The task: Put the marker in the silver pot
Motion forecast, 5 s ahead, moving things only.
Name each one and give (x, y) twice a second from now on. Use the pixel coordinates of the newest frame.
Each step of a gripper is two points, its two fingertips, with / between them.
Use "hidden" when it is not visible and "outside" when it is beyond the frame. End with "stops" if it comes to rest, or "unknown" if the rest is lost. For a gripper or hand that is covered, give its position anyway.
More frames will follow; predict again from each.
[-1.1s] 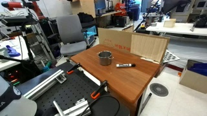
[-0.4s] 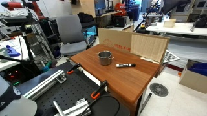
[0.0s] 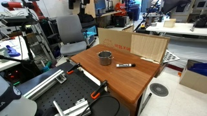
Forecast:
white marker with black cap: (126, 65) (126, 65) (126, 65) (126, 65) (126, 65) (126, 65) (126, 65) (126, 65) (126, 65) (125, 63) (125, 61)
gripper: (82, 14)/(72, 10) (95, 25)/(86, 17) (106, 36)/(99, 27) (115, 42)/(109, 33) (118, 52)/(114, 44) (121, 60)/(119, 52) (124, 65)/(123, 58) (129, 67)/(128, 61) (132, 68)/(132, 65) (133, 68)/(133, 66) (132, 64)/(131, 63)

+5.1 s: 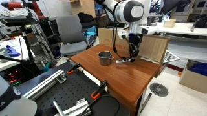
white marker with black cap: (125, 61) (121, 56) (117, 52) (114, 50) (111, 52) (109, 53) (108, 54) (107, 55) stops
gripper: (132, 62)/(131, 61) (132, 50)/(131, 48) (124, 46)/(123, 45) (119, 47)/(118, 46) (115, 45)/(113, 44) (115, 49)/(114, 48) (116, 53)/(113, 51) (117, 53)/(111, 50) (114, 48)/(108, 45) (103, 42)/(97, 38) (103, 42)/(97, 38)

